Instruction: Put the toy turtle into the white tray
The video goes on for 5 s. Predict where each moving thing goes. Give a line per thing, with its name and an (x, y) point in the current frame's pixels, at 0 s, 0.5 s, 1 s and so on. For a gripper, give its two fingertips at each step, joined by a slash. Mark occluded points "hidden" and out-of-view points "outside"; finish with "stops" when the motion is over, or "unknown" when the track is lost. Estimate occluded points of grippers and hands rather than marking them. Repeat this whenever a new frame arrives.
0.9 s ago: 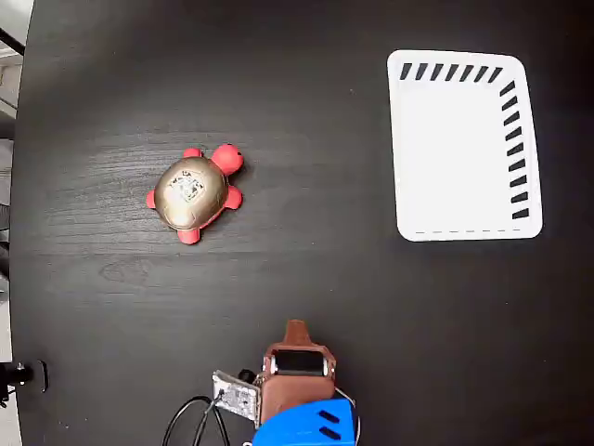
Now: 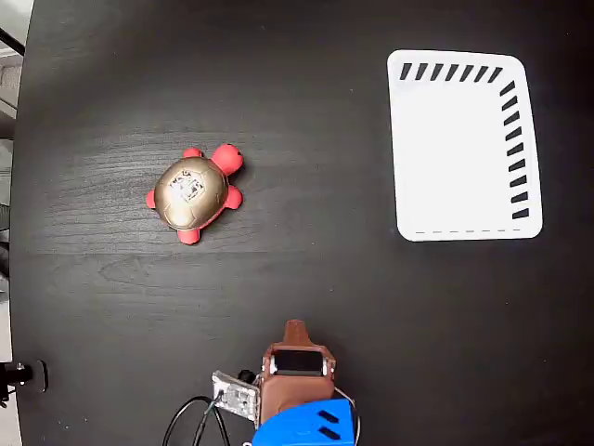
red toy turtle with gold shell: (194, 192) (194, 192) (194, 192) (194, 192) (194, 192) (194, 192) (195, 192) (198, 192) (209, 195) (259, 188) (353, 156)
brown gripper on blue arm: (296, 321)/(296, 331) (276, 307)/(278, 318) (235, 282)/(240, 299) (191, 206)/(210, 262) (168, 166)/(203, 242) (162, 157)/(202, 231) (169, 159)/(205, 227) (178, 160)/(207, 225) (193, 163)/(217, 226) (246, 155)/(265, 220) (353, 124)/(351, 190)

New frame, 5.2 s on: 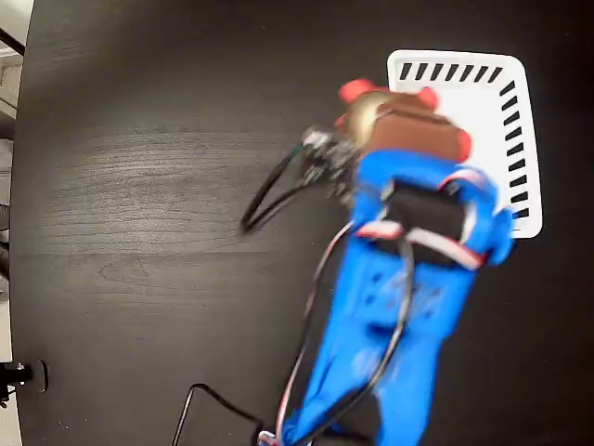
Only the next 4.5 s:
red toy turtle with gold shell: (403, 136) (466, 116) (465, 116) (459, 122) (454, 131) hidden hidden (452, 133) stops
brown gripper on blue arm: (411, 105)/(395, 171) (483, 95)/(450, 149) (484, 96)/(449, 147) (479, 103)/(444, 152) (479, 107)/(439, 156) (462, 98)/(428, 162) (405, 143)/(386, 202) (327, 235)/(322, 268) (296, 293)/(297, 311) (298, 313)/(298, 326)

